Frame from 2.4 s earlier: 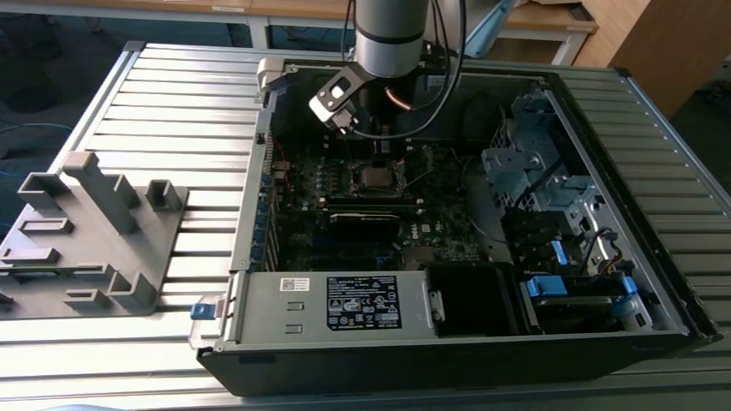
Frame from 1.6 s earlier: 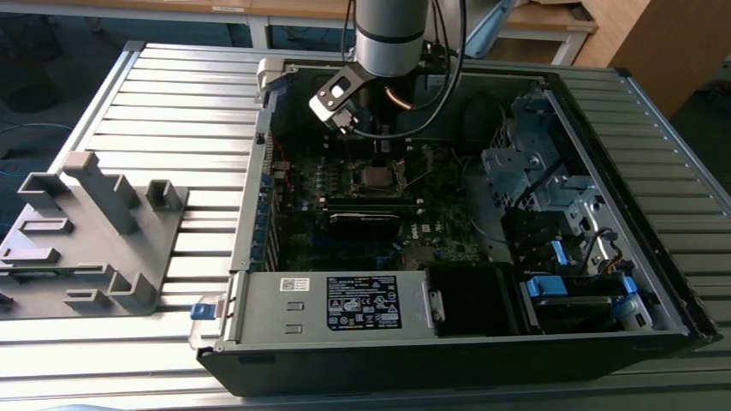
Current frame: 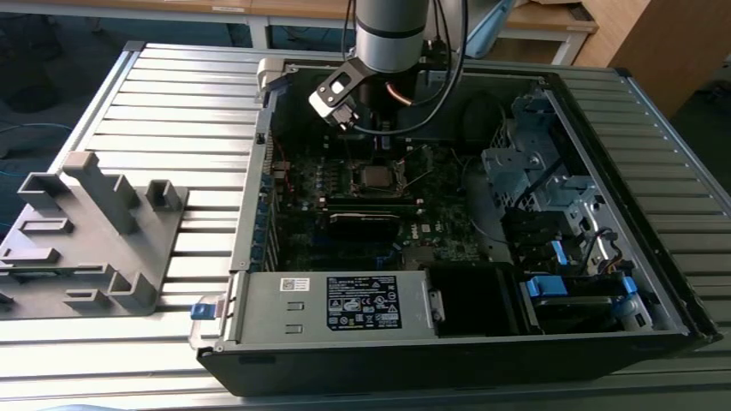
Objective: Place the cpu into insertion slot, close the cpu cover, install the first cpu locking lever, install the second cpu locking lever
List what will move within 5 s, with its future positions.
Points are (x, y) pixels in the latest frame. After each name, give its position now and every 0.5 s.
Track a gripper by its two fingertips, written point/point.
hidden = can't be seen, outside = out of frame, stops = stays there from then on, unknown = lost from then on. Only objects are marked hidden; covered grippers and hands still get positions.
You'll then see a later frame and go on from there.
gripper: (382, 164)/(382, 164) (382, 164)/(382, 164) (382, 163)/(382, 163) (382, 161)/(382, 161) (383, 157)/(383, 157) (383, 155)/(383, 154) stops

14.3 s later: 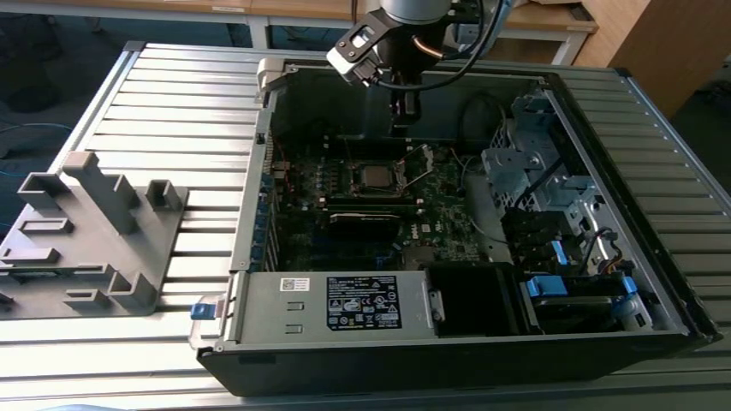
gripper: (399, 138)/(399, 137) (399, 138)/(399, 137) (399, 138)/(399, 137) (401, 138)/(401, 137) (410, 138)/(410, 138) (418, 138)/(418, 138) (427, 138)/(427, 138) (434, 138)/(434, 138) (442, 139)/(442, 139) (444, 142)/(444, 142) (445, 146)/(444, 146)

